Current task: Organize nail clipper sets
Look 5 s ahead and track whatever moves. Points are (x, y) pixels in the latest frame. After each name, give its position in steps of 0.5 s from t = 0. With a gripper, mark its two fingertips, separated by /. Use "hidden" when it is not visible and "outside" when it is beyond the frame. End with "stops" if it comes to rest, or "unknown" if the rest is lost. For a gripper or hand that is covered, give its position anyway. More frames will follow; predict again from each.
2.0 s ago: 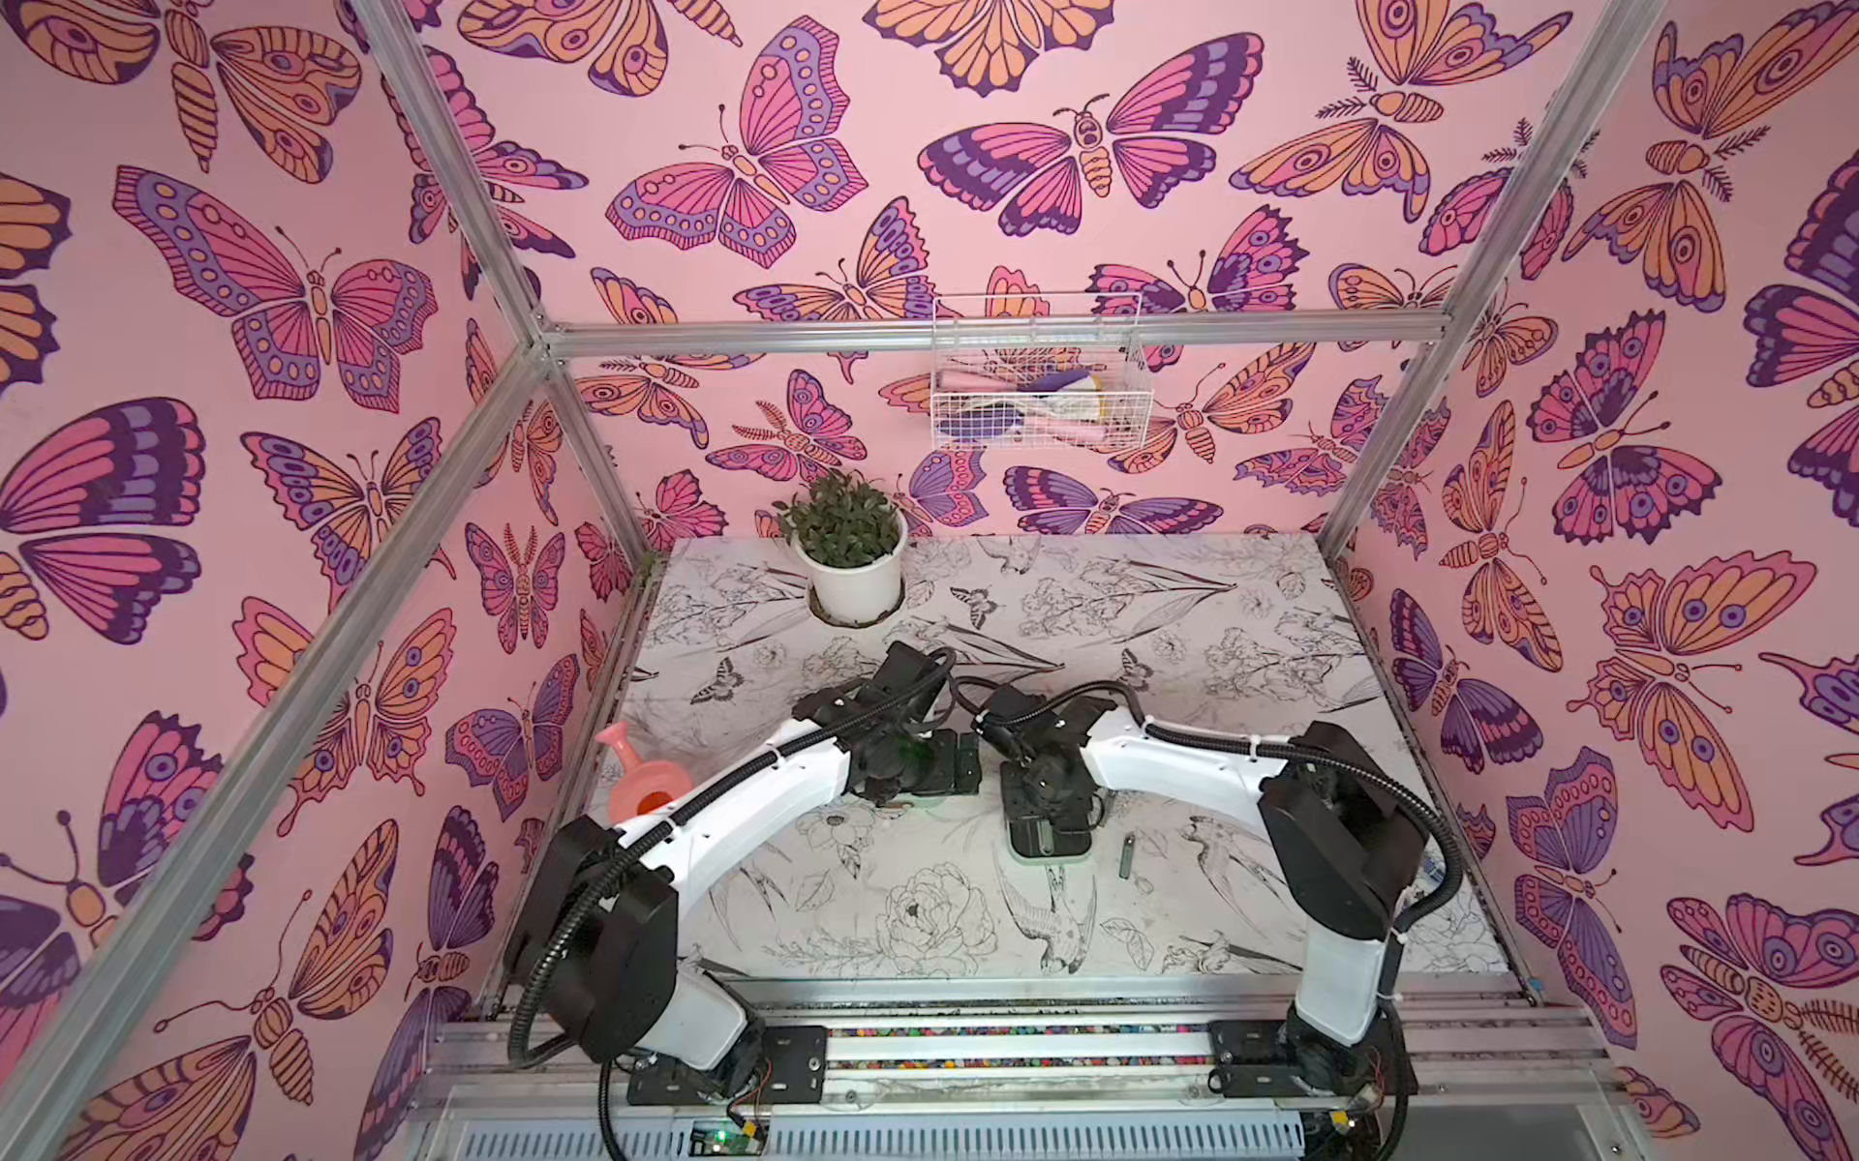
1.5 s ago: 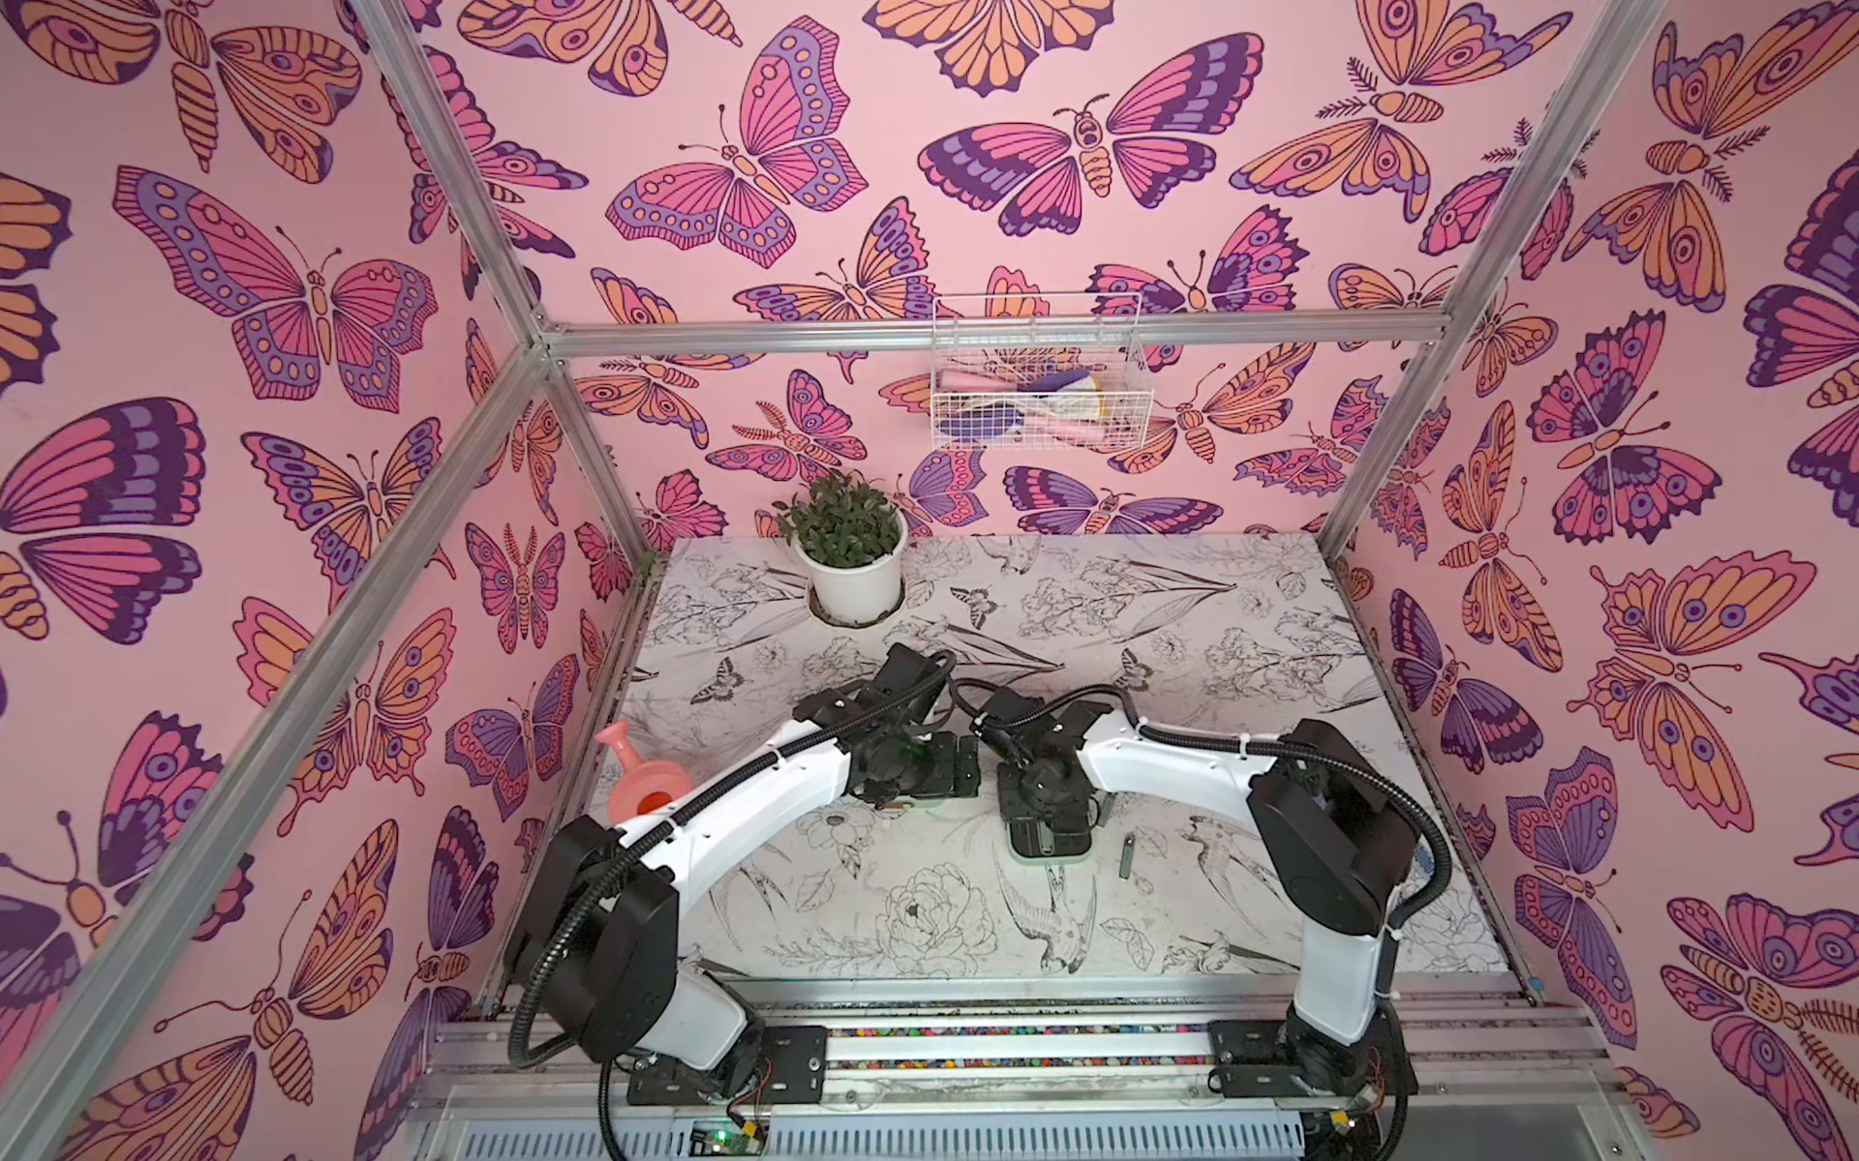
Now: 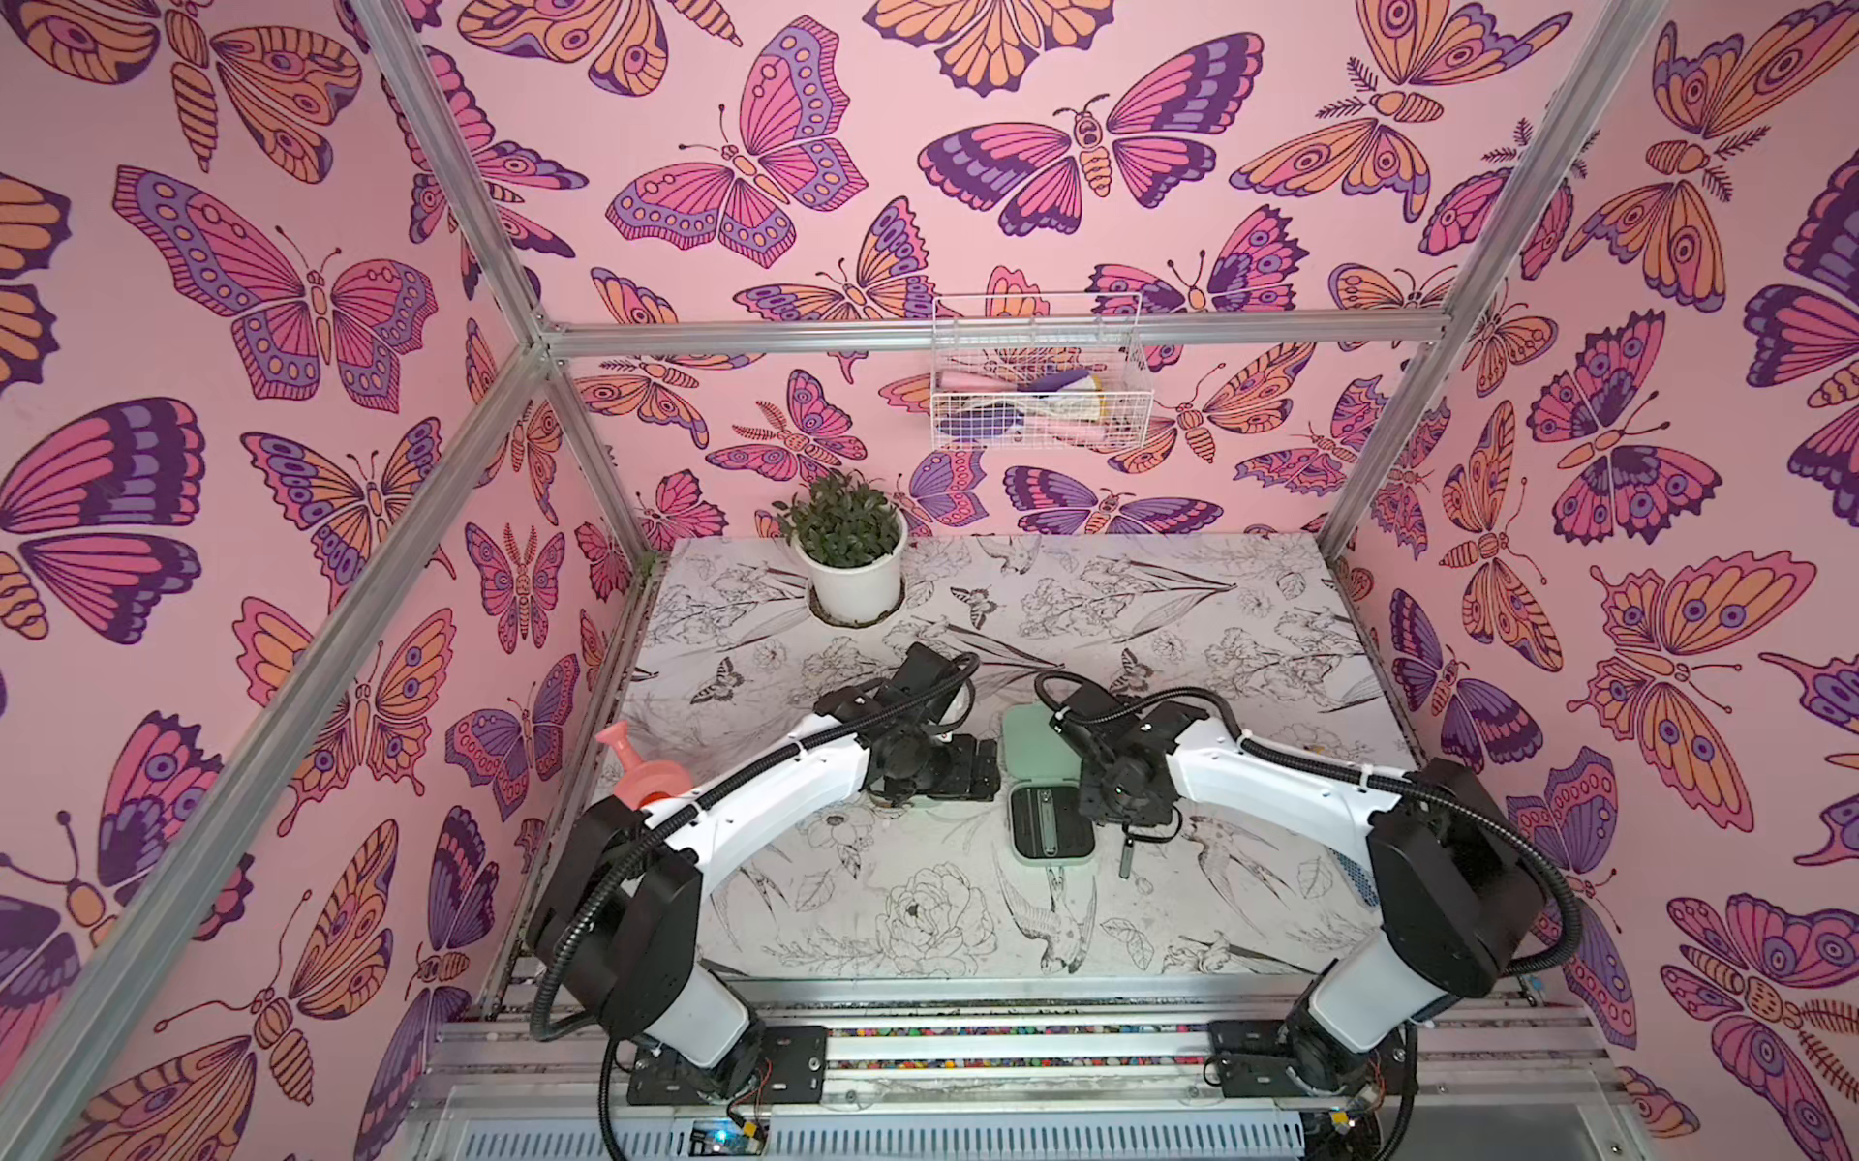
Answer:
small silver nail clipper: (1127, 856) (1127, 856) (1127, 856) (1124, 855) (1104, 849) (1067, 840) stops
robot's right gripper: (1102, 806)/(1127, 809) (1122, 830)/(1149, 837) (1115, 841)/(1138, 849) (1122, 849)/(1130, 852) (1097, 824)/(1105, 825) (1057, 826)/(1065, 825) (1053, 820)/(1060, 819) stops

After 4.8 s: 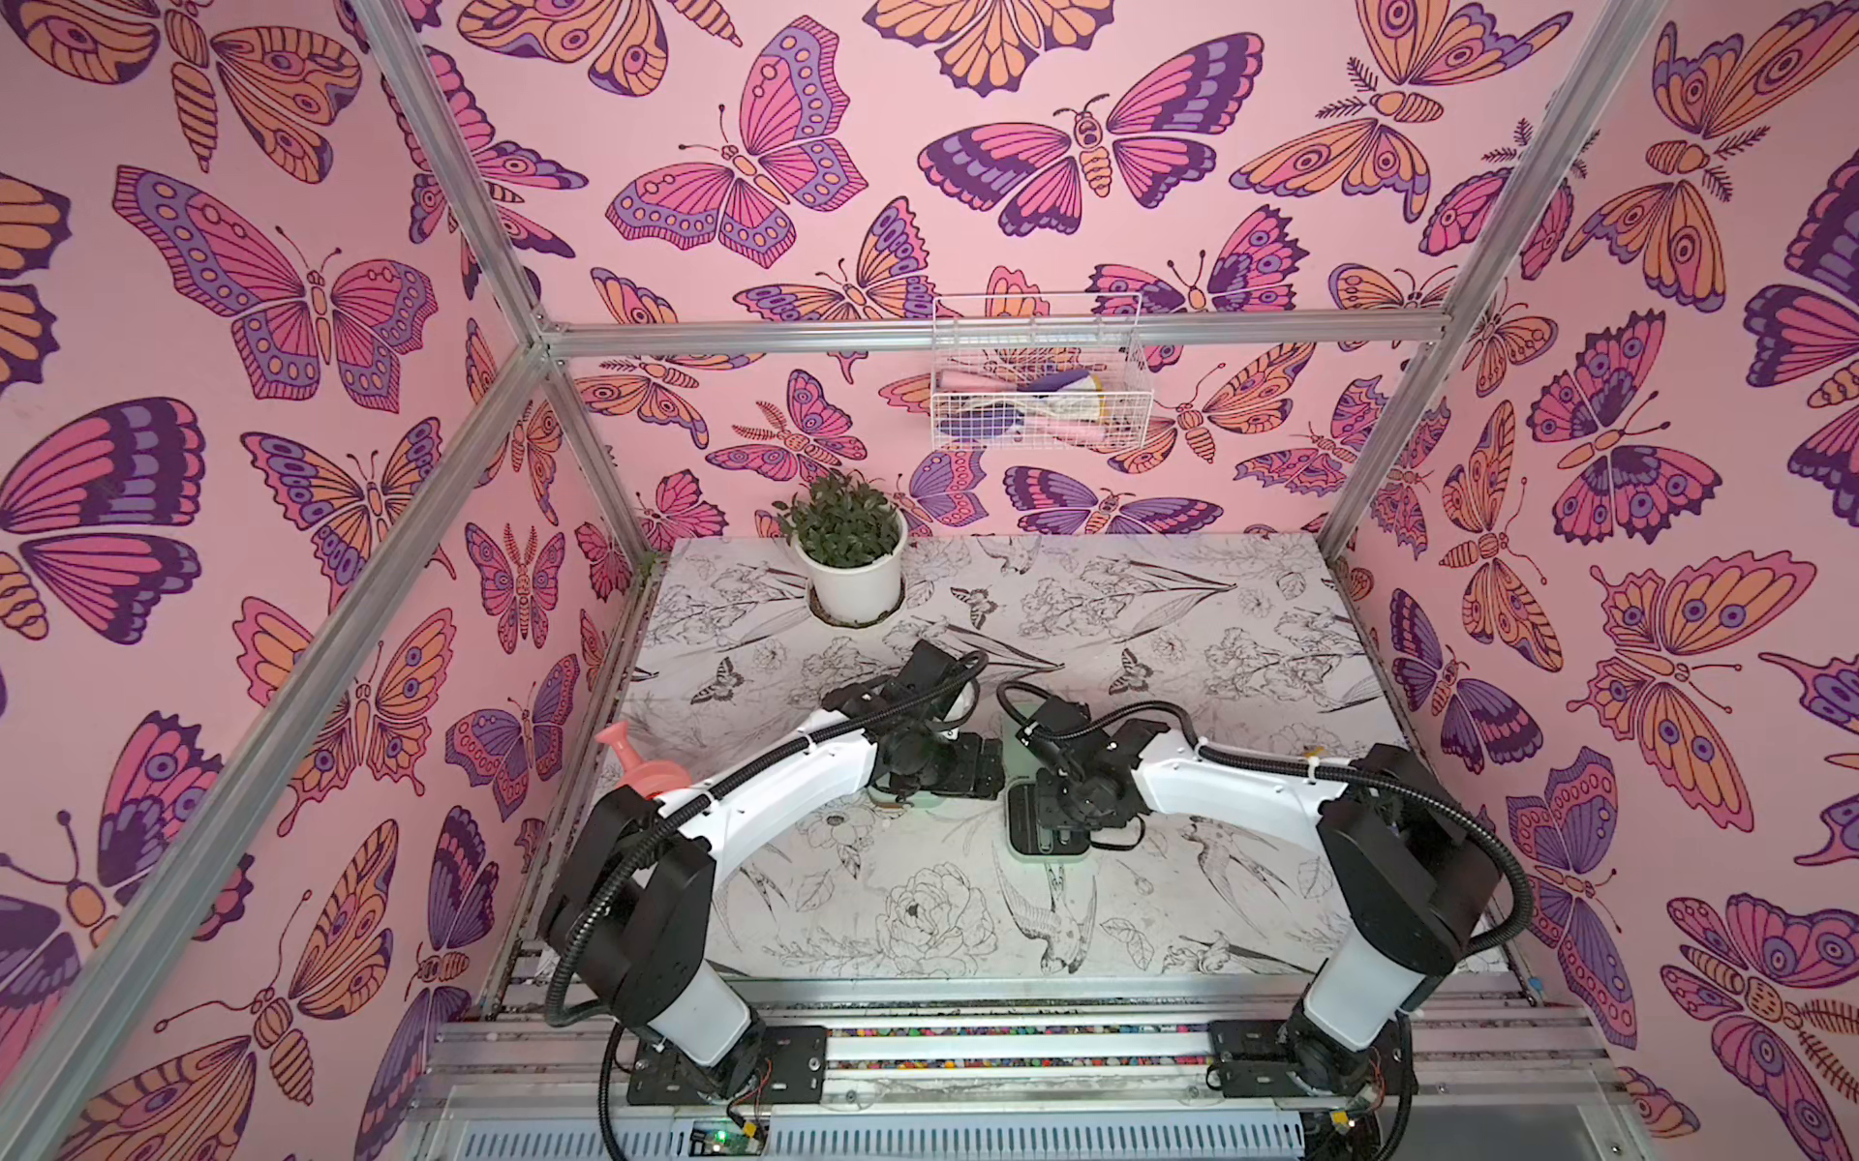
robot's right gripper: (1058, 811)/(1066, 811) (1055, 810)/(1062, 811) (1056, 814)/(1063, 815) (1050, 811)/(1057, 811) (1049, 810)/(1063, 811) (1049, 811)/(1066, 811) (1050, 808)/(1060, 807) (1050, 801)/(1055, 801) (1051, 804)/(1055, 804) (1052, 805)/(1056, 805) (1082, 761)/(1101, 763)

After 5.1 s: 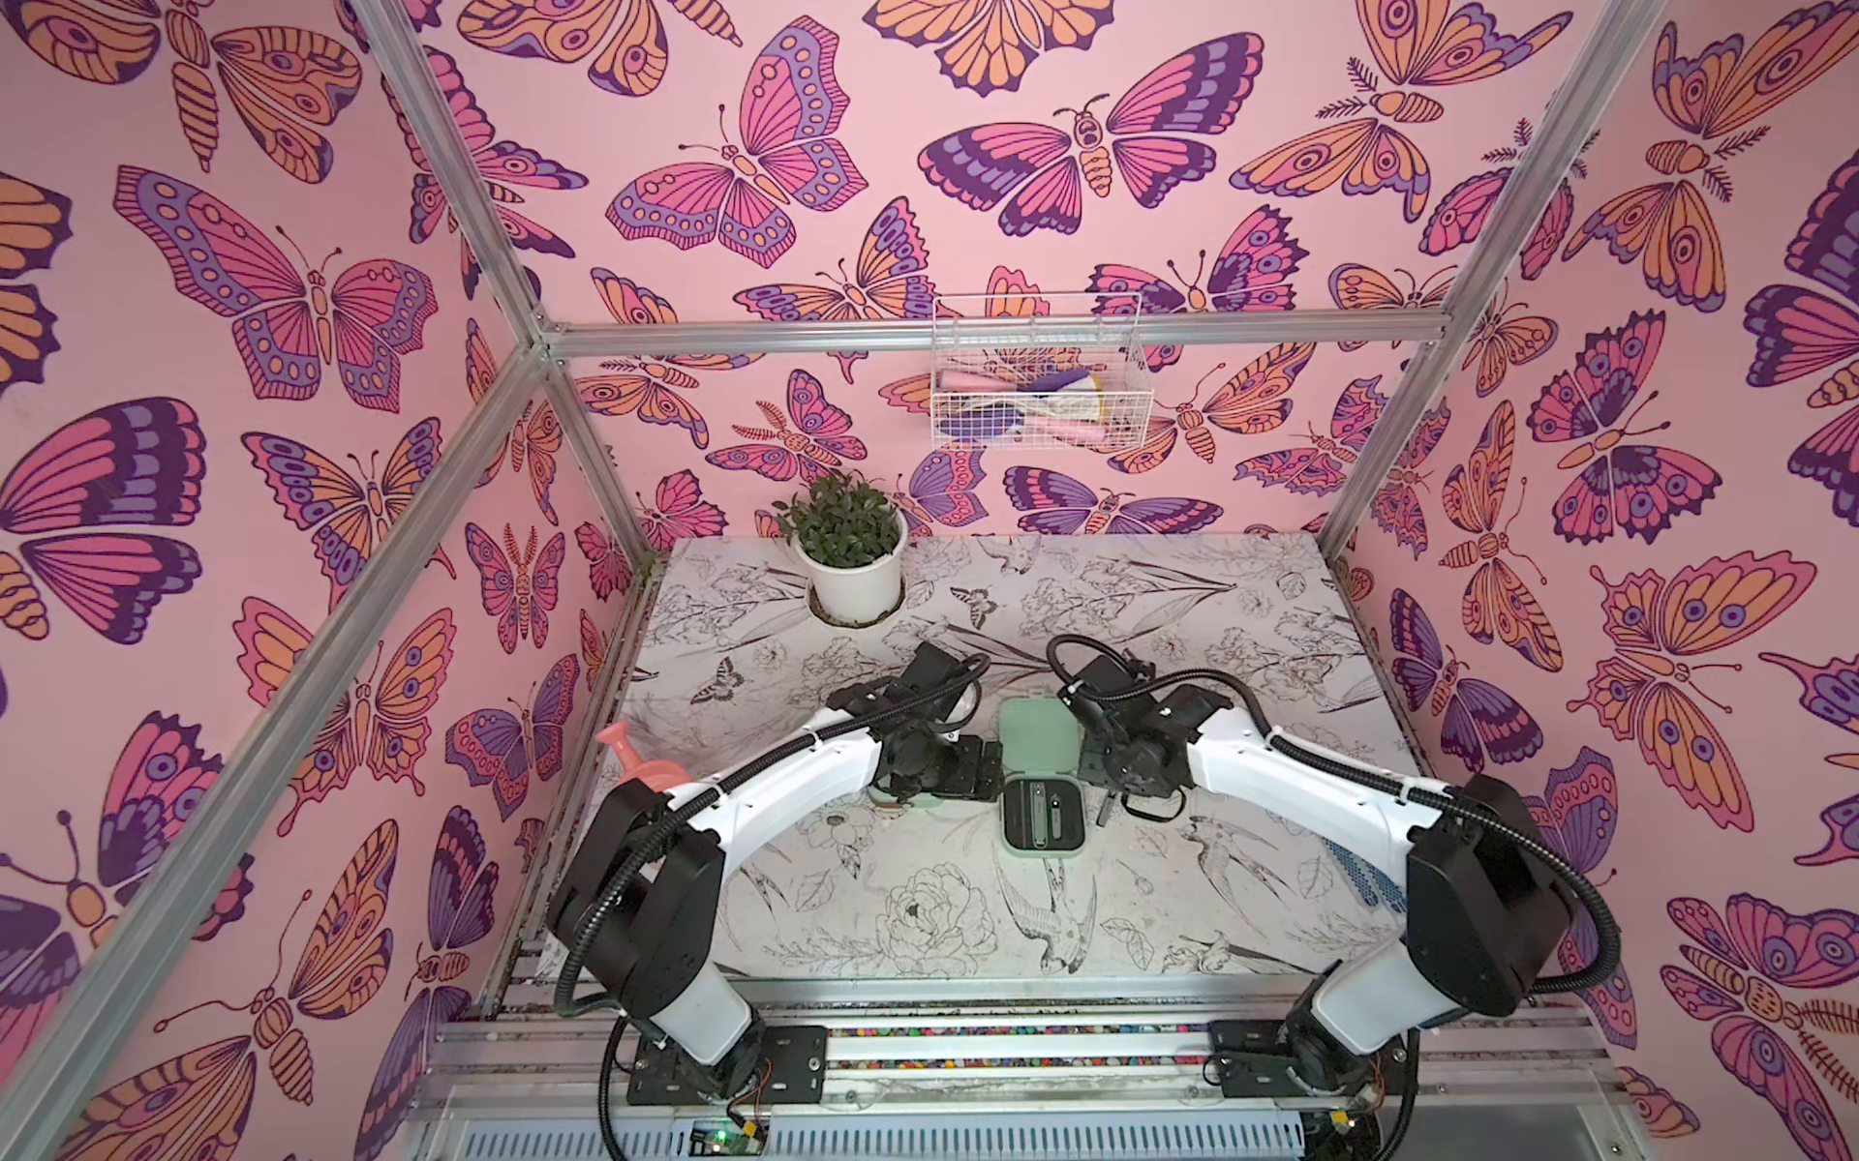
slanted silver nail clipper: (1104, 810) (1104, 810) (1104, 810) (1102, 808) (1099, 805) (1086, 814) (1072, 827) stops
robot's right gripper: (1102, 766)/(1122, 771) (1098, 786)/(1122, 795) (1097, 796)/(1113, 803) (1101, 799)/(1109, 802) (1101, 793)/(1109, 795) (1057, 810)/(1065, 810) (1058, 803)/(1066, 802) (1064, 810)/(1071, 810) stops

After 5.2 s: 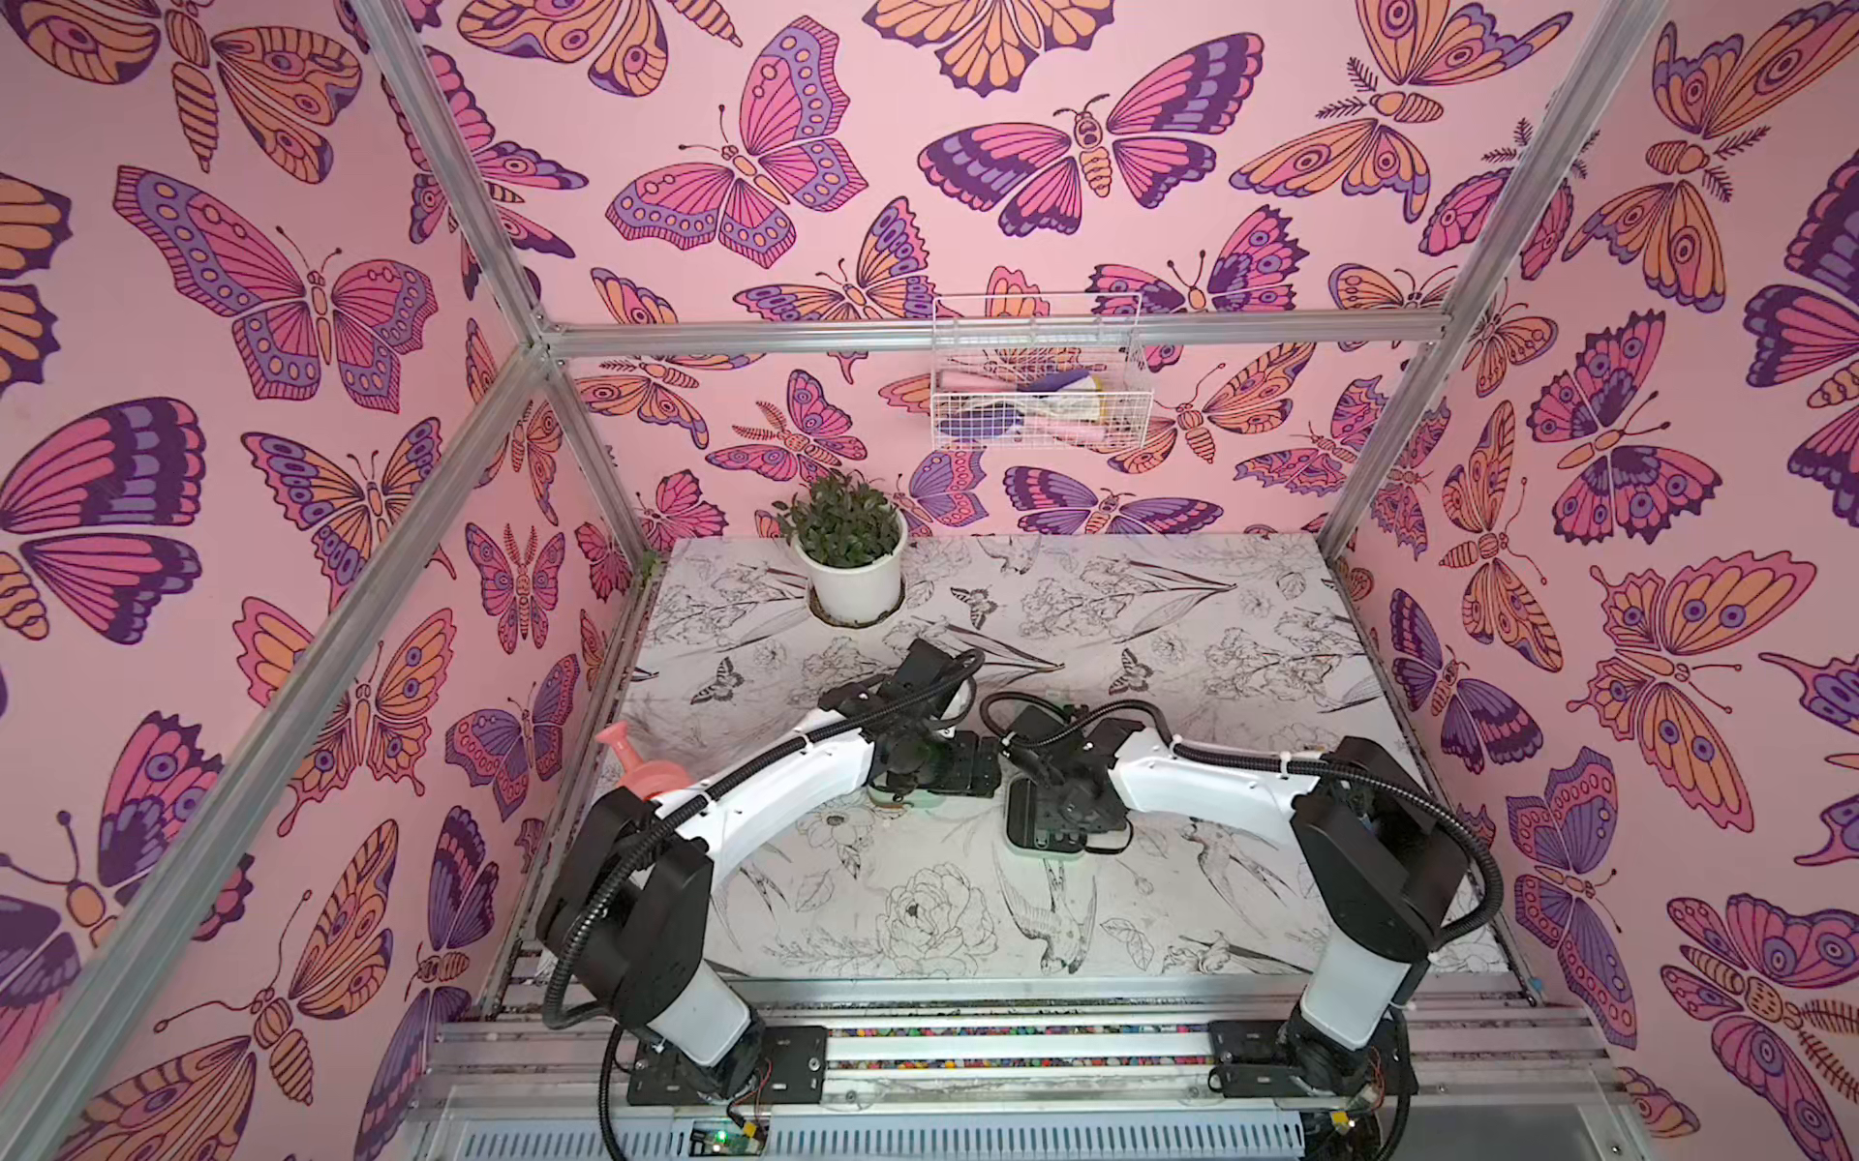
robot's left gripper: (936, 778)/(1000, 781) (937, 778)/(1000, 780) (937, 778)/(1000, 780) (937, 778)/(1000, 781) (937, 778)/(1000, 781) (937, 778)/(1000, 781) (942, 815)/(1000, 817) (964, 863)/(1016, 865) (985, 884)/(1022, 882) (1004, 872)/(1039, 864) (1008, 867)/(1042, 859)
robot's right gripper: (1066, 813)/(1082, 813) (1066, 798)/(1074, 798) (1071, 799)/(1077, 799) (1070, 806)/(1075, 806) (1070, 806)/(1075, 806) (1069, 782)/(1082, 783) (1087, 724)/(1107, 731) (1076, 712)/(1100, 721) (1065, 703)/(1083, 714) (1058, 684)/(1074, 695) (1055, 679)/(1069, 692)

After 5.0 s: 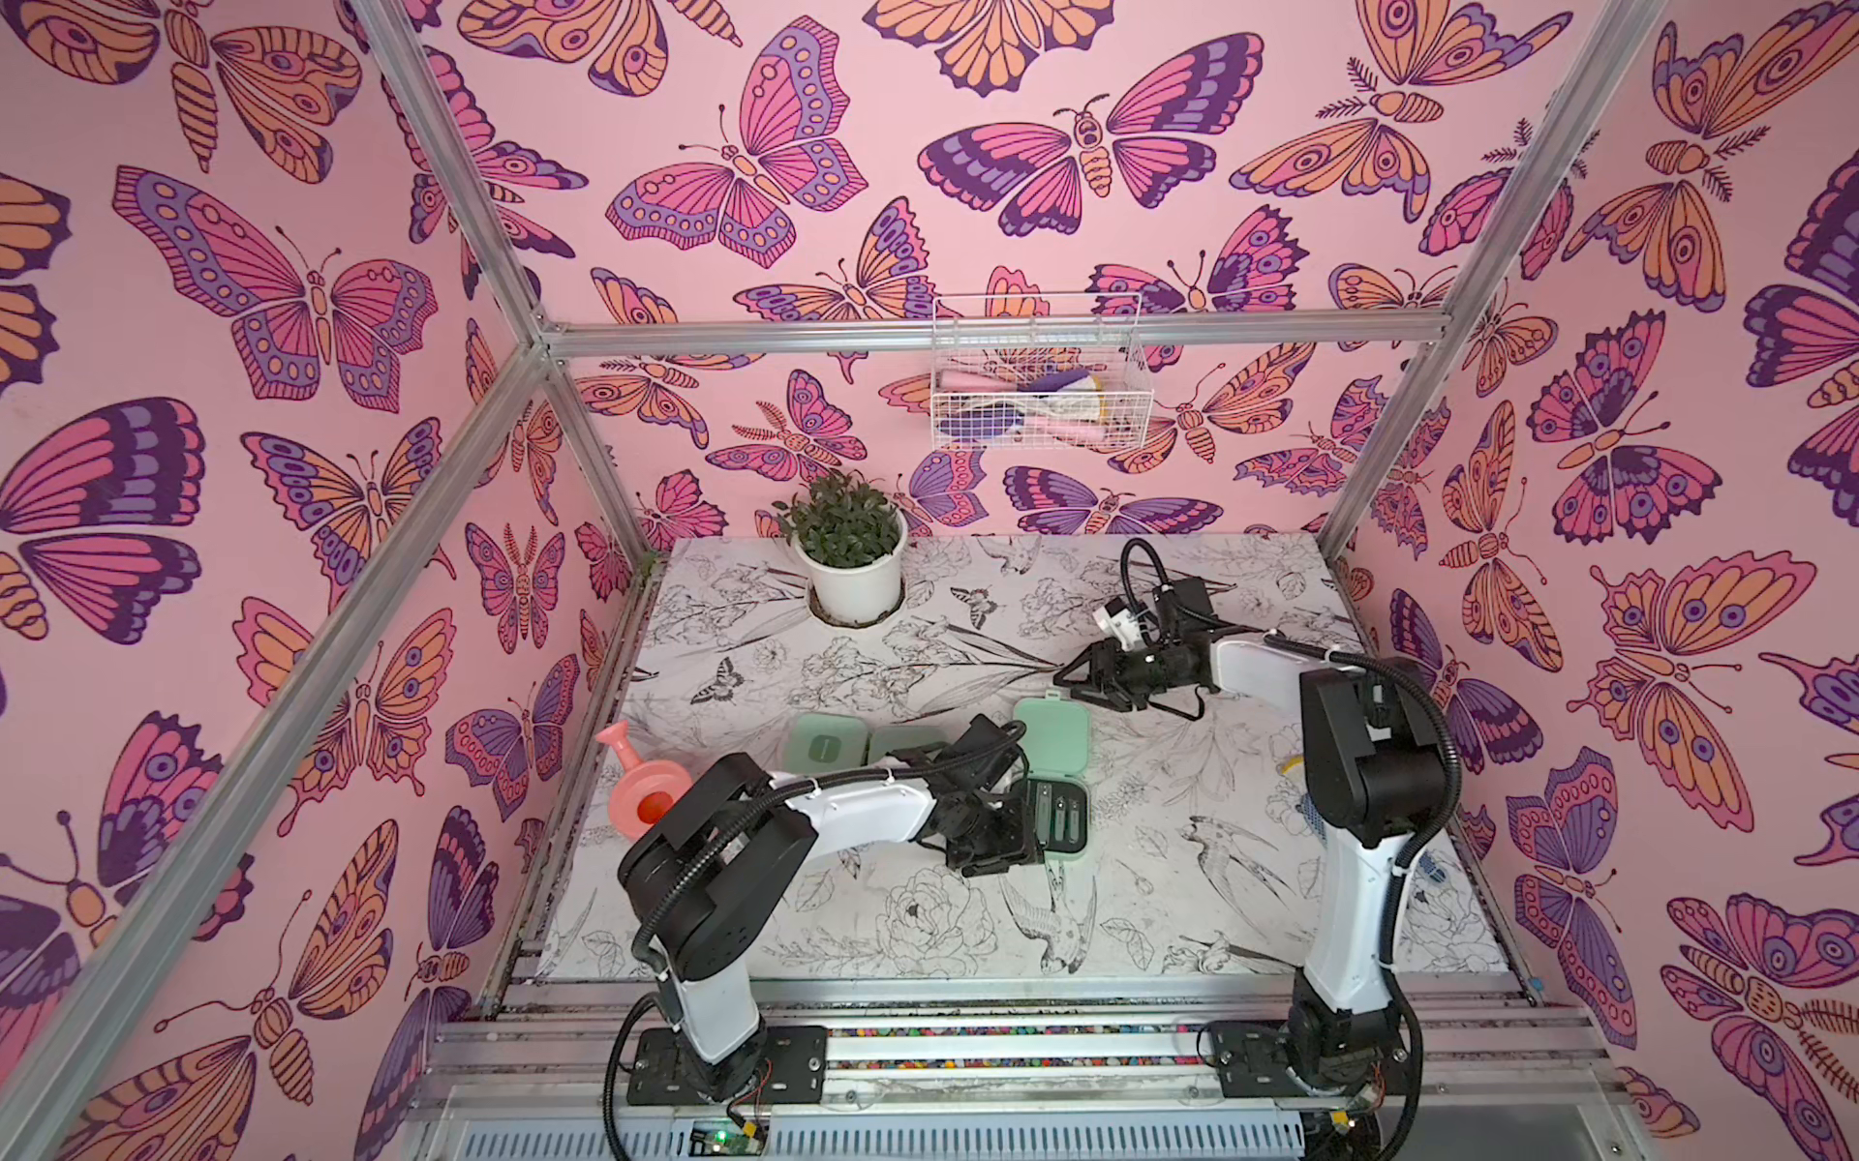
small silver nail clipper: (1057, 824) (1057, 824) (1057, 824) (1057, 824) (1055, 824) (1057, 821) (1063, 792) (1077, 778) stops
slanted silver nail clipper: (1072, 824) (1072, 824) (1072, 824) (1072, 824) (1070, 824) (1071, 820) (1078, 786) (1088, 768) stops
robot's left gripper: (1007, 868)/(1042, 860) (994, 861)/(1029, 852) (962, 754)/(996, 742) (953, 769)/(988, 758) (952, 766)/(987, 756) (952, 766)/(987, 756) (941, 763)/(977, 754) (922, 783)/(950, 775) (918, 789)/(958, 775) (929, 773)/(974, 758) (934, 699)/(985, 679)
robot's right gripper: (1055, 679)/(1069, 692) (1074, 689)/(1091, 702) (1080, 840)/(1099, 845) (1091, 833)/(1106, 837) (1088, 819)/(1103, 823) (1085, 830)/(1088, 831) (1088, 791)/(1088, 791) (1106, 766)/(1106, 766) (1113, 761)/(1125, 745) (1149, 811)/(1175, 819) (1120, 807)/(1140, 820)

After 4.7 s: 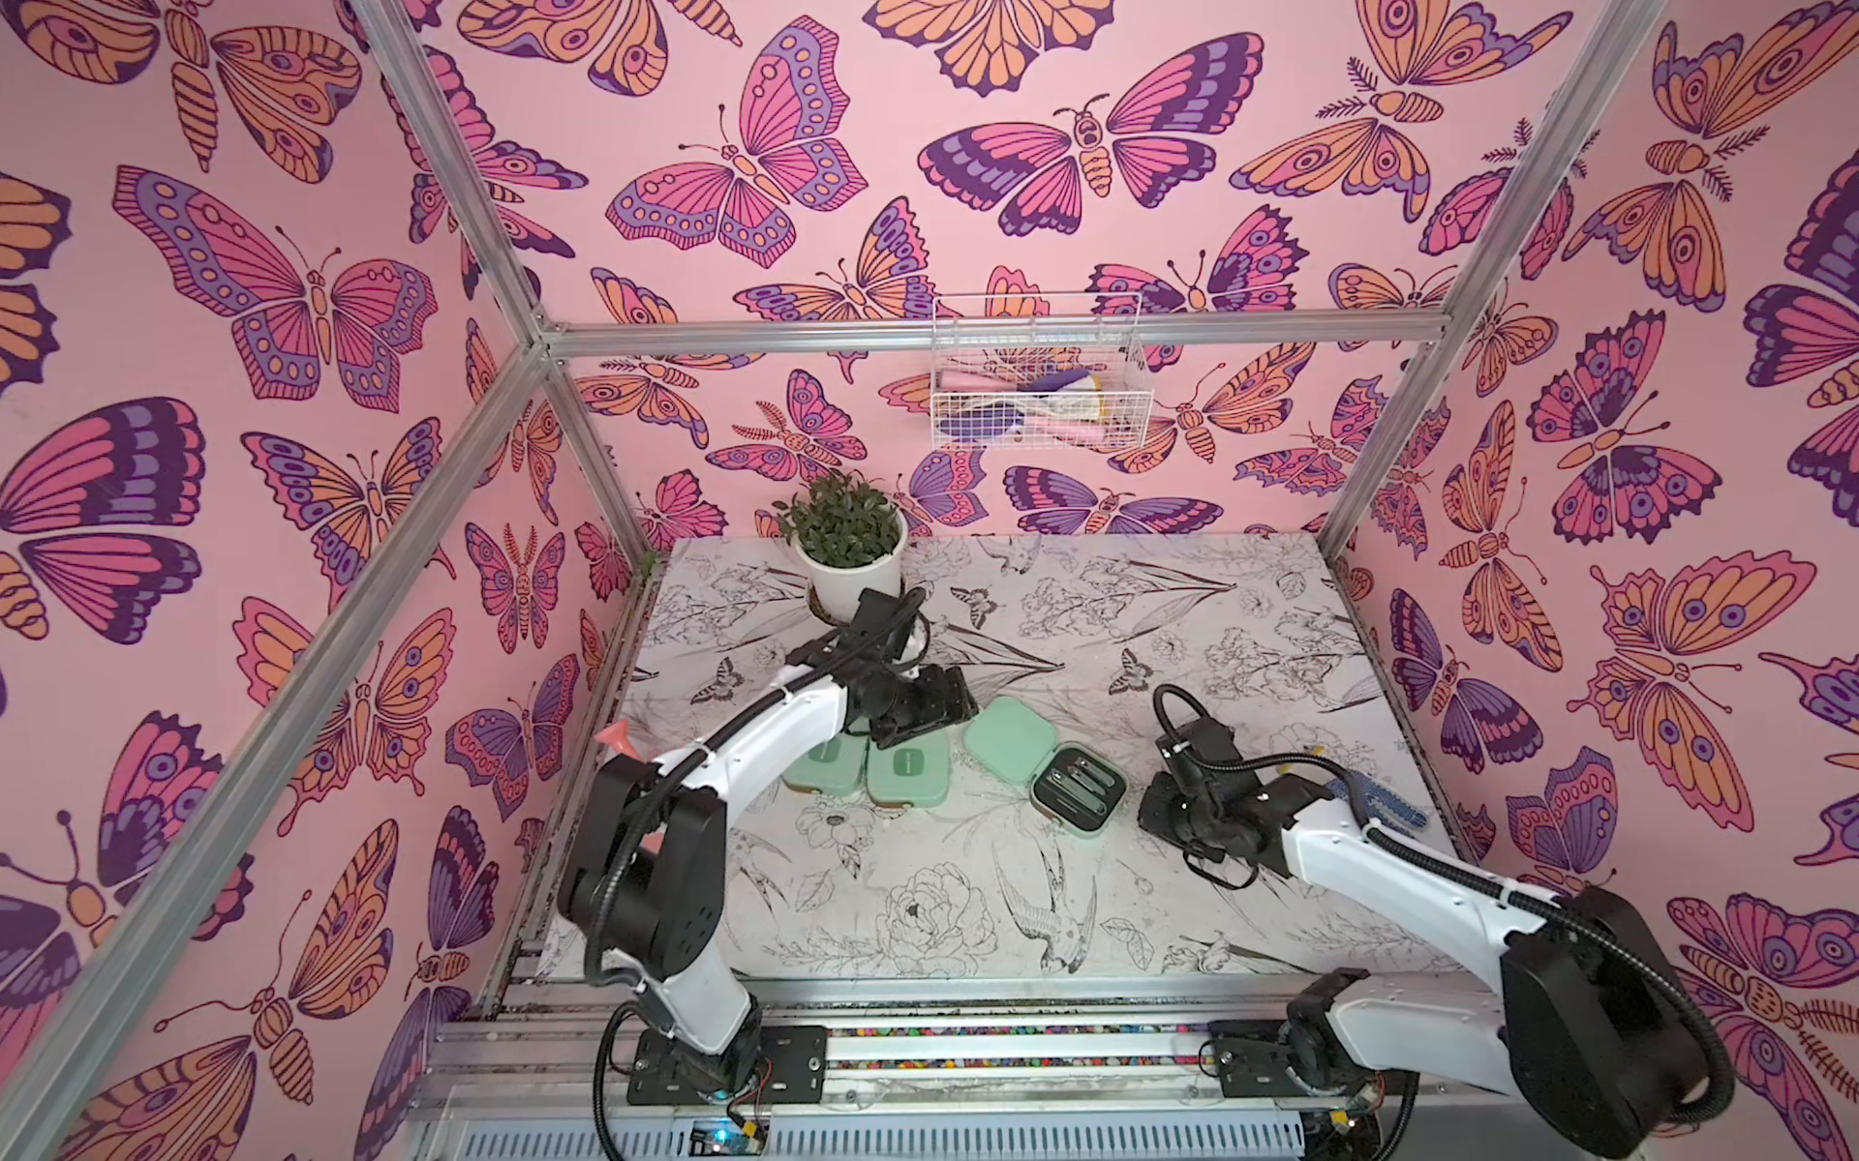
robot's left gripper: (923, 730)/(977, 711) (945, 702)/(995, 683) (951, 712)/(1000, 695) (961, 725)/(1008, 705) (981, 727)/(1028, 709) (1007, 707)/(1055, 692) (1042, 733)/(1094, 723) (1063, 748)/(1117, 741) (1055, 793)/(1111, 787) (1046, 783)/(1102, 779) (1013, 751)/(1073, 757)
robot's right gripper: (1141, 810)/(1164, 823) (1113, 804)/(1132, 817) (1106, 783)/(1128, 798) (1098, 794)/(1119, 808) (1094, 784)/(1112, 798) (1090, 780)/(1109, 794) (1098, 778)/(1155, 817) (1199, 812)/(1225, 853) (1167, 790)/(1189, 814) (1111, 780)/(1127, 793) (1110, 783)/(1126, 795)

